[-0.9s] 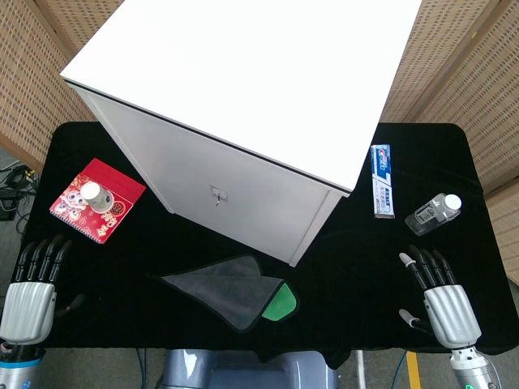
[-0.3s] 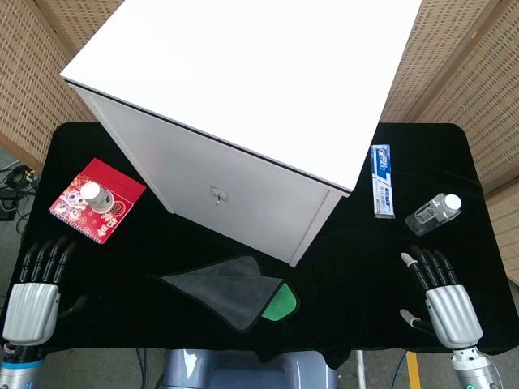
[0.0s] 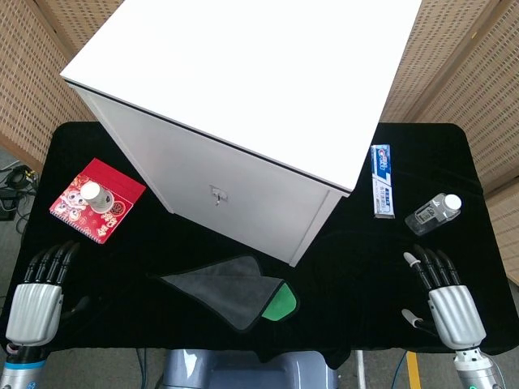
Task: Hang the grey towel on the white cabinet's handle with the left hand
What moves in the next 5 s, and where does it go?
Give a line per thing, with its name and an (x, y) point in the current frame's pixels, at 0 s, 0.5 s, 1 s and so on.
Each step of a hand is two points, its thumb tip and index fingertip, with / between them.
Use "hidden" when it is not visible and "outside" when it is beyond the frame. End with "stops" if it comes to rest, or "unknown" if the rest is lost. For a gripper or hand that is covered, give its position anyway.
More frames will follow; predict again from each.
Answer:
grey and green towel: (235, 292) (235, 292) (235, 292) (235, 292) (234, 287) (214, 268) (225, 265) (235, 259) (246, 262) (246, 260) (241, 258)
left robot hand: (88, 299)/(79, 244) (131, 302)/(131, 265) (168, 291)/(172, 263) (181, 282)/(185, 269) (173, 263)/(175, 254) (168, 244)/(175, 239) (190, 241)/(199, 239) (208, 235)/(218, 233) (215, 238)/(225, 236) (218, 237)/(229, 236) (212, 235)/(222, 233)
right robot hand: (404, 311)/(405, 254) (405, 310)/(407, 253) (407, 309)/(412, 251) (409, 308)/(414, 250) stops

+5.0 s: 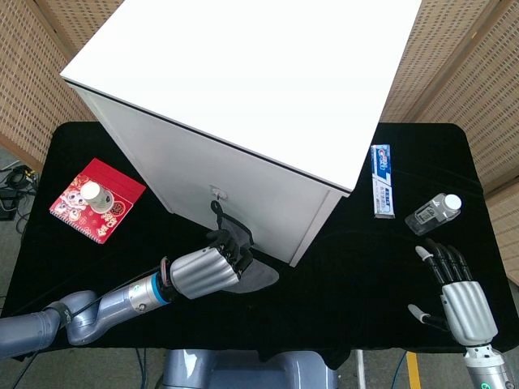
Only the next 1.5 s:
left robot hand: (212, 235)/(222, 233) (205, 232)/(215, 229) (203, 217)/(212, 211) (188, 226)/(191, 223)

